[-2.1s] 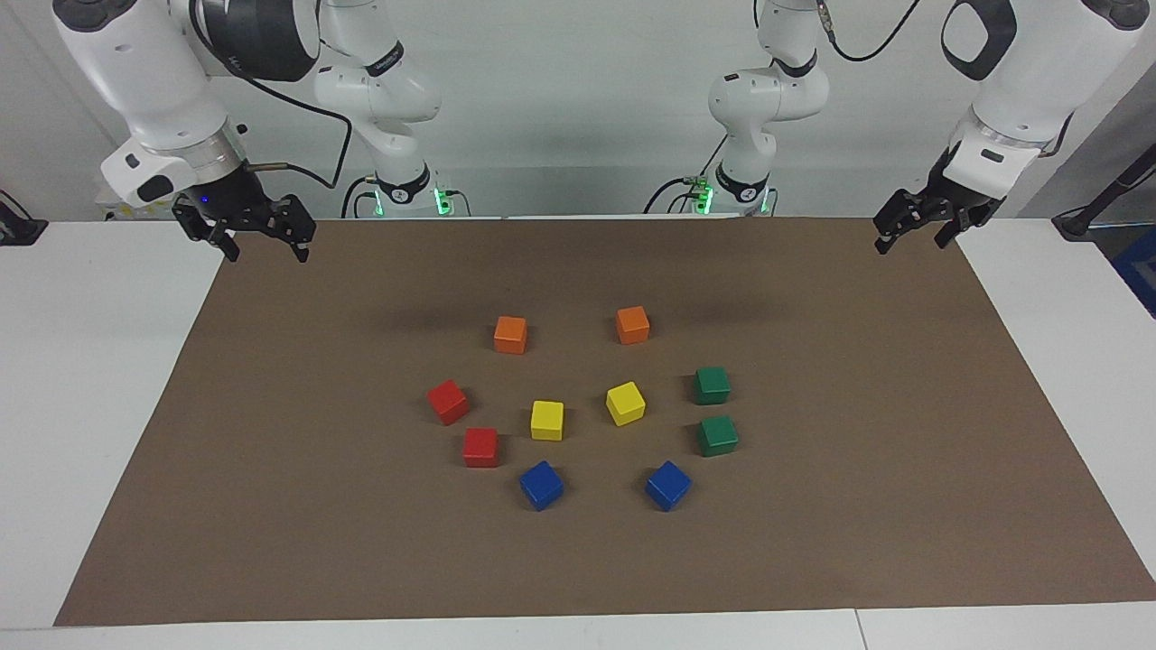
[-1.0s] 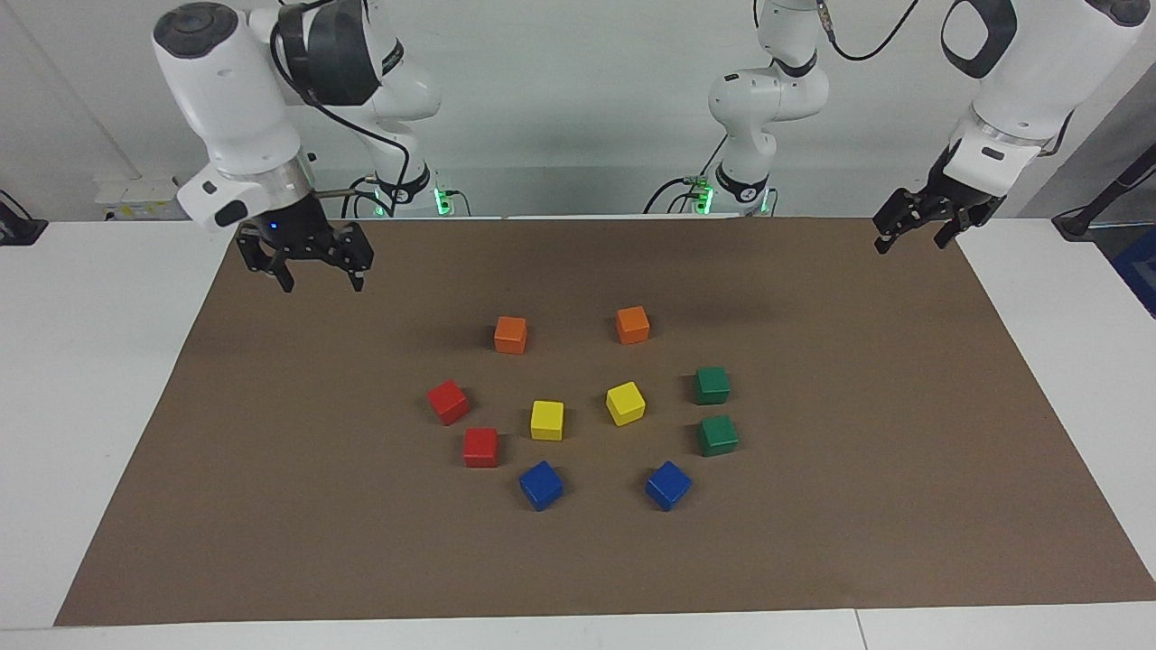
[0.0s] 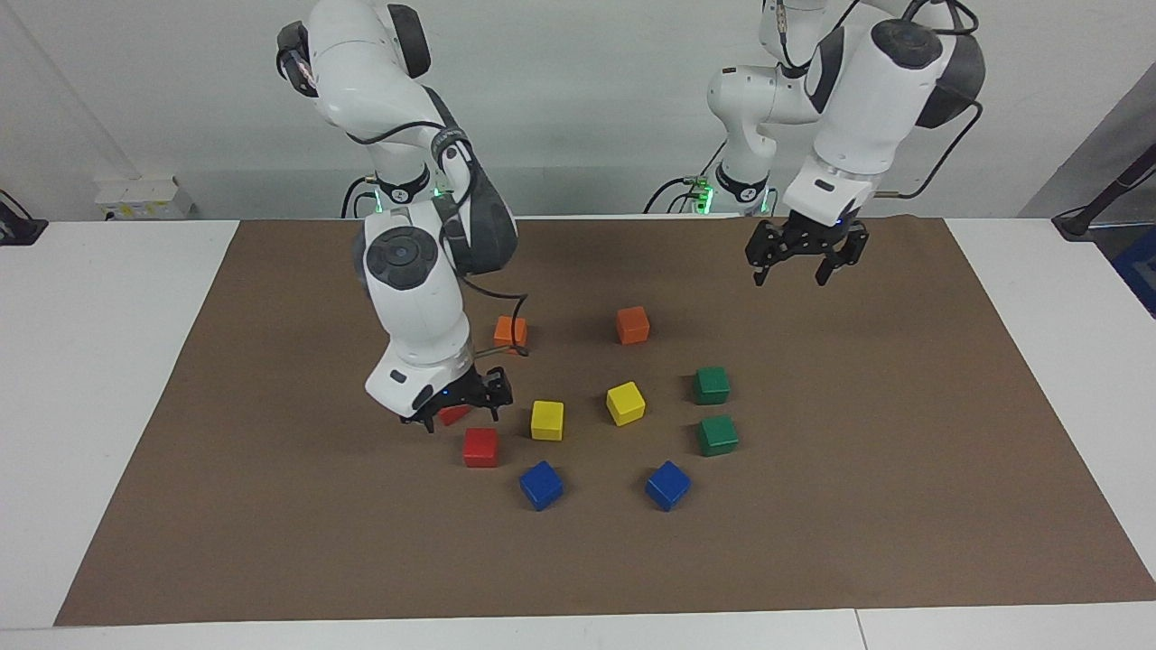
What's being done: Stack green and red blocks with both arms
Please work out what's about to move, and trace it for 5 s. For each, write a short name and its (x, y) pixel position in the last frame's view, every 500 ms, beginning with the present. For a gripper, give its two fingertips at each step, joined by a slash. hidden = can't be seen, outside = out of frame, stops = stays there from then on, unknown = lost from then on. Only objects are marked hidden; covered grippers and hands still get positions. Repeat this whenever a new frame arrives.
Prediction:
green cube: (712, 385) (712, 385) (712, 385) (712, 385) (712, 385) (750, 381) (832, 369) (902, 357) (896, 361) stops
robot's left gripper: (734, 298)/(790, 300) (692, 348)/(743, 353) (687, 372)/(736, 377) (689, 380)/(737, 383) (692, 387)/(723, 388) (704, 390)/(731, 391) (811, 369)/(839, 369) (895, 356)/(921, 355) (880, 362)/(906, 361) stops
robot's right gripper: (457, 440)/(515, 421) (470, 459)/(511, 419) (473, 470)/(504, 427) (470, 456)/(495, 412) (462, 455)/(482, 412) (457, 455)/(476, 412) (468, 452)/(485, 409) (472, 454)/(488, 407) (474, 458)/(489, 413) stops

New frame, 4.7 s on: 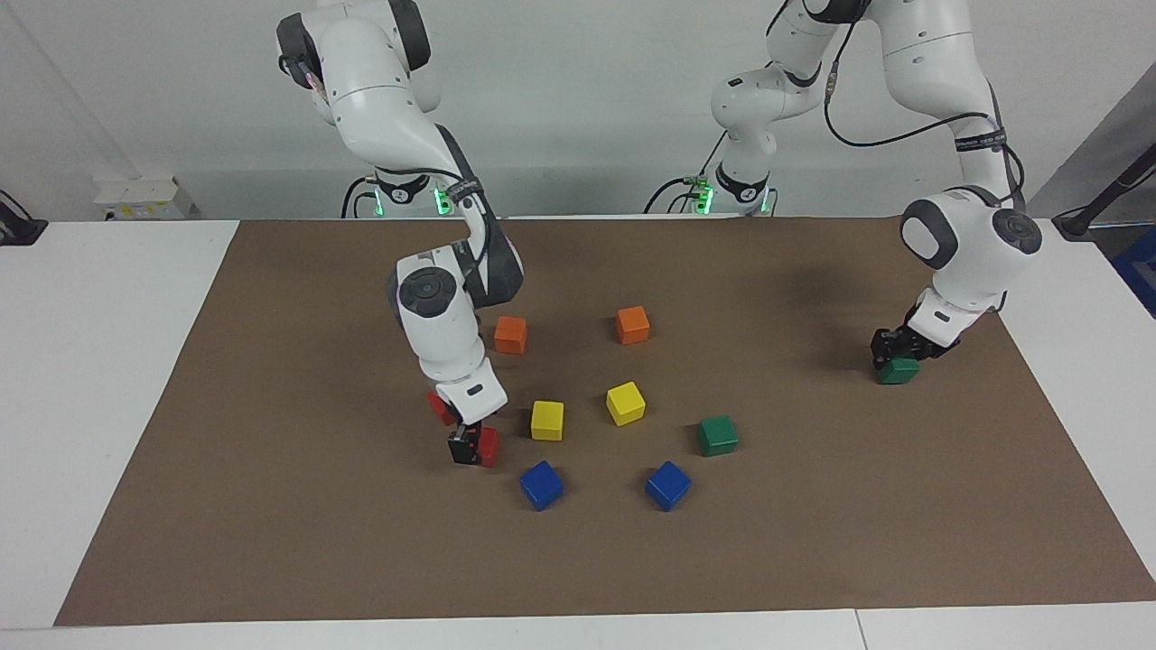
red cube: (480, 446) (473, 442) (405, 425) (274, 395) (262, 383) (279, 386) (295, 390) (299, 398) stops
green cube: (717, 435) (717, 435) (717, 435) (717, 435) (717, 435) (717, 435) (717, 435) (717, 436) (720, 437) (847, 394) (939, 361)
robot's left gripper: (880, 367)/(906, 367) (875, 366)/(916, 365) (889, 369)/(938, 369) (799, 385)/(851, 380) (716, 419)/(765, 408) (707, 440)/(754, 427) (700, 446)/(745, 432) (701, 446)/(732, 437) (731, 445)/(759, 435) (870, 384)/(902, 382) (925, 360)/(957, 365)
robot's right gripper: (476, 461)/(490, 416) (478, 459)/(490, 423) (421, 455)/(435, 426) (198, 393)/(237, 384) (251, 387)/(283, 389) (279, 393)/(310, 394) (284, 395)/(314, 397) (288, 402)/(318, 403) (291, 404)/(320, 406) (269, 406)/(312, 406) (248, 391)/(304, 390)

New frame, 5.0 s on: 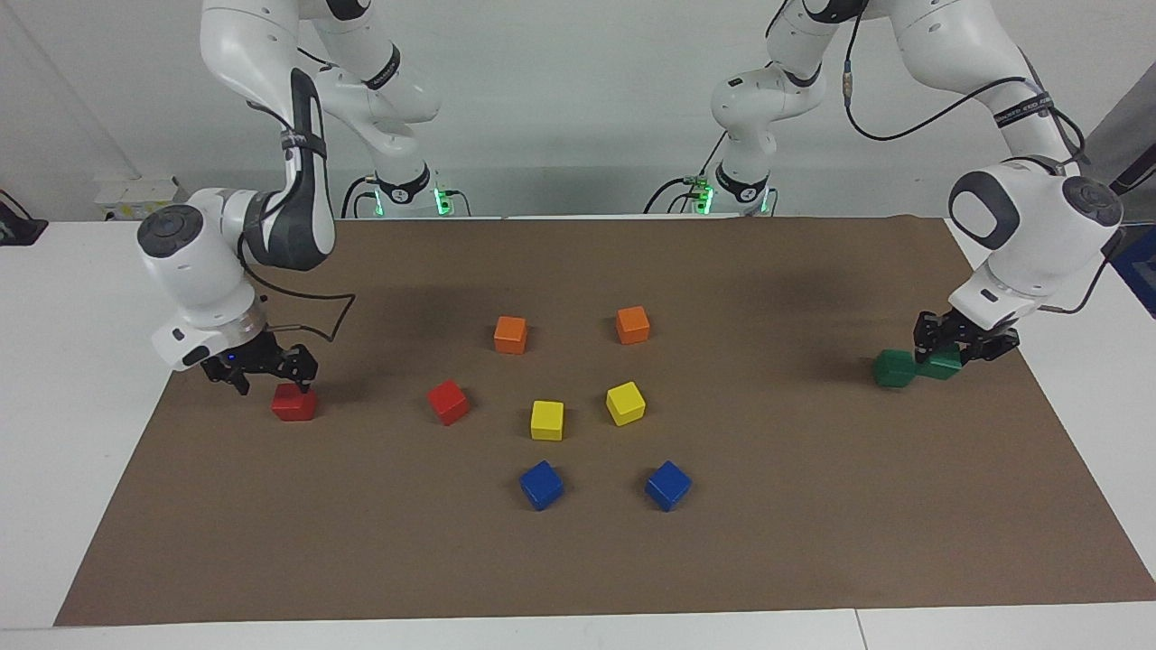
red cube: (448, 401) (448, 401) (448, 401) (448, 401) (448, 401) (448, 402) (435, 406) (358, 401) (279, 393) stops
green cube: (939, 361) (927, 359) (920, 357) (914, 356) stops
robot's left gripper: (926, 359)/(957, 365) (909, 358)/(940, 366) (897, 356)/(927, 364) (899, 355)/(929, 362) (897, 353)/(929, 361) (892, 347)/(945, 360) (936, 322)/(995, 337) (943, 296)/(998, 294) (929, 258)/(983, 254) (911, 234)/(966, 231) (900, 226)/(957, 223)
robot's right gripper: (249, 392)/(305, 391) (357, 376)/(417, 374) (419, 405)/(467, 377) (421, 410)/(466, 380) (424, 414)/(467, 386) (428, 420)/(470, 392) (435, 419)/(460, 403) (302, 405)/(336, 397) (251, 399)/(284, 399) (266, 395)/(298, 397) (268, 394)/(298, 396)

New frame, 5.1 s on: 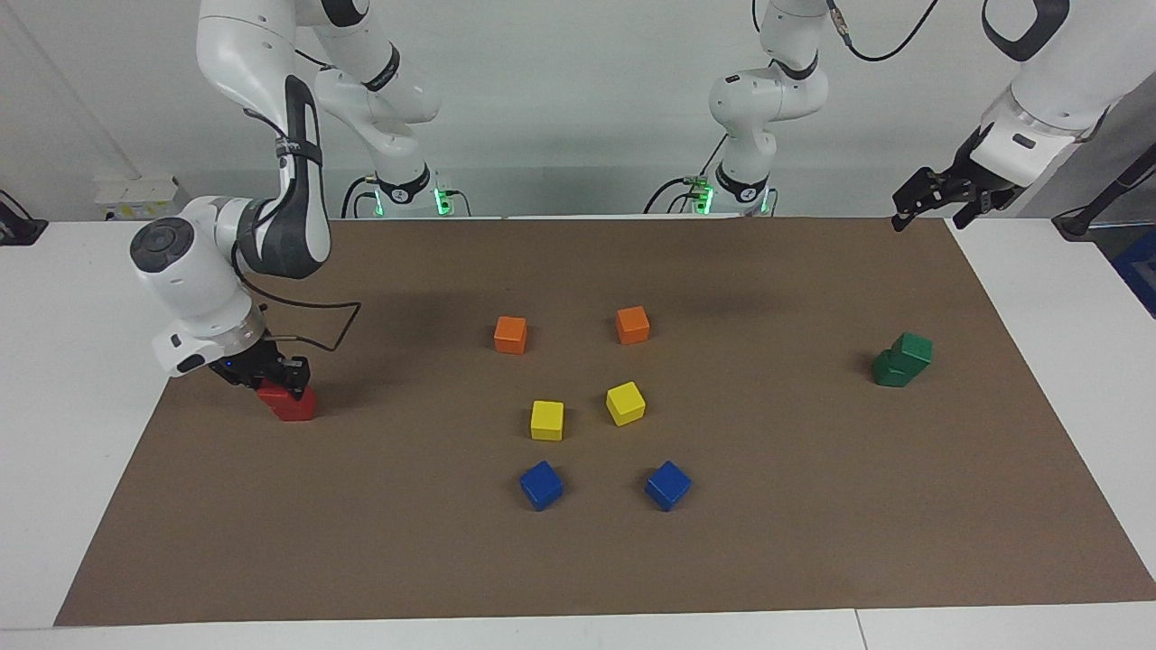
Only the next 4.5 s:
robot's right gripper: (268, 394)/(298, 396) (268, 391)/(298, 394) (266, 393)/(295, 396) (265, 392)/(295, 394) (265, 395)/(295, 396) (266, 395)/(297, 397) (258, 391)/(307, 394) (249, 379)/(304, 381) (262, 262)/(325, 263) (260, 245)/(324, 245)

